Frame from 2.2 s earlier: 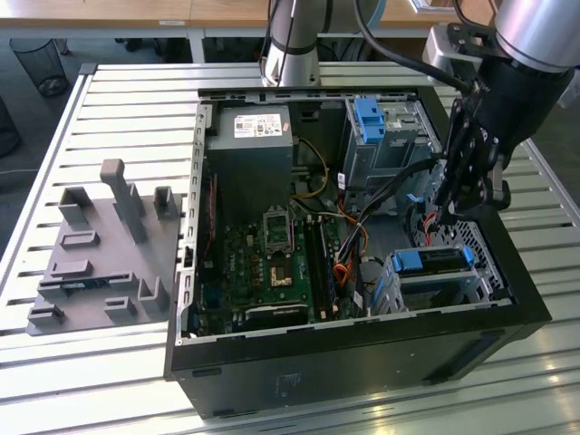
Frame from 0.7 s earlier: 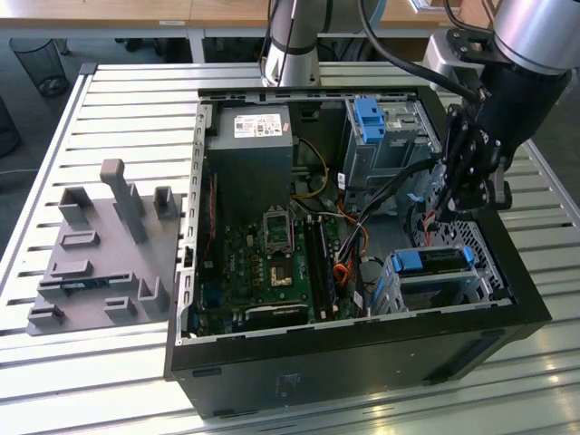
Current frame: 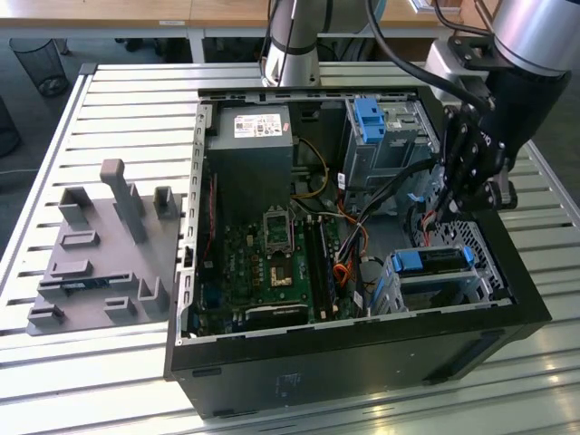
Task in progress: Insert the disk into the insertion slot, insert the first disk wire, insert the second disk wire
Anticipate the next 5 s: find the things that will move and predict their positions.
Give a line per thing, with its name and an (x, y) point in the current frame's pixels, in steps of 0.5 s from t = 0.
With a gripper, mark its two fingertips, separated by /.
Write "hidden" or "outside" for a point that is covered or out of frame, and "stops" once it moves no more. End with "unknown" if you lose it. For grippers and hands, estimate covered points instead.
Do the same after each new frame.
red and orange disk power wire: (430, 223) (430, 225) (431, 226) (431, 228) (431, 229) (432, 231) (433, 233) (433, 234) stops
black robot gripper: (438, 215)/(442, 221) (438, 219)/(443, 226) (439, 223)/(443, 230) (439, 226)/(444, 233) (439, 229)/(444, 236) (439, 233)/(445, 240) (440, 238)/(445, 244) (440, 242)/(446, 248) (440, 244)/(446, 250) (441, 246)/(446, 252) (442, 248)/(447, 254)

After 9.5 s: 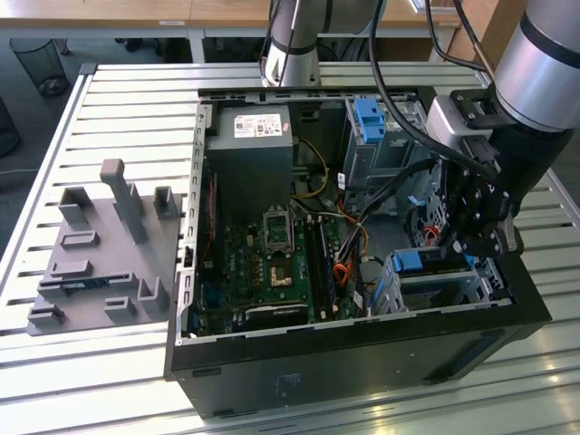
black robot gripper: (441, 252)/(447, 257) (443, 251)/(448, 257) (444, 249)/(449, 256) (444, 247)/(450, 255) (445, 245)/(451, 254) (445, 242)/(451, 253) (445, 241)/(451, 253) (444, 241)/(451, 253) (441, 242)/(447, 253) (437, 242)/(443, 254) (435, 241)/(440, 253)

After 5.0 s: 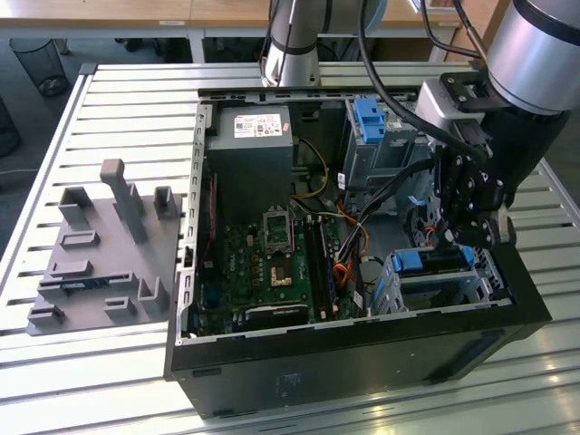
black robot gripper: (435, 241)/(440, 253) (438, 231)/(443, 243) (437, 224)/(442, 236) (430, 220)/(435, 232) (424, 215)/(429, 228) (420, 210)/(424, 222) (417, 206)/(422, 218) (416, 205)/(420, 217) (415, 207)/(420, 219) (415, 211)/(420, 222) (416, 215)/(420, 225)

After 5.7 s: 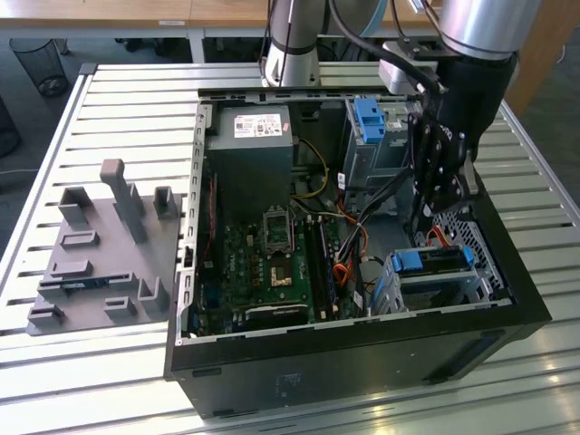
black robot gripper: (416, 220)/(420, 230) (416, 219)/(419, 228) (415, 218)/(419, 225) (415, 217)/(419, 223) (416, 219)/(419, 226) (416, 222)/(420, 228) (418, 226)/(421, 232) (419, 229)/(423, 236) (420, 232)/(423, 238) stops

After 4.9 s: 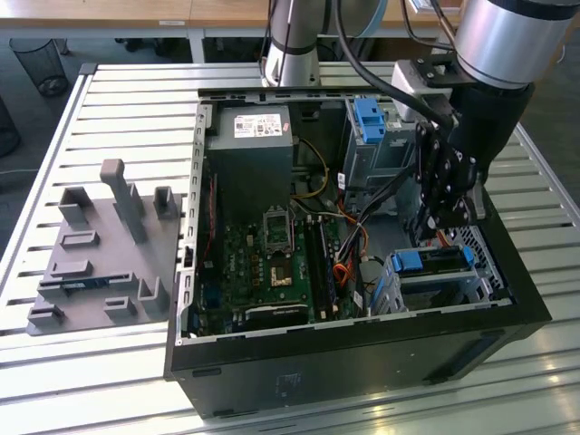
black robot gripper: (420, 235)/(424, 241) (421, 237)/(424, 243) (421, 238)/(425, 245) (422, 240)/(425, 247) (422, 242)/(426, 248) (423, 244)/(426, 250) (423, 245)/(427, 251) stops

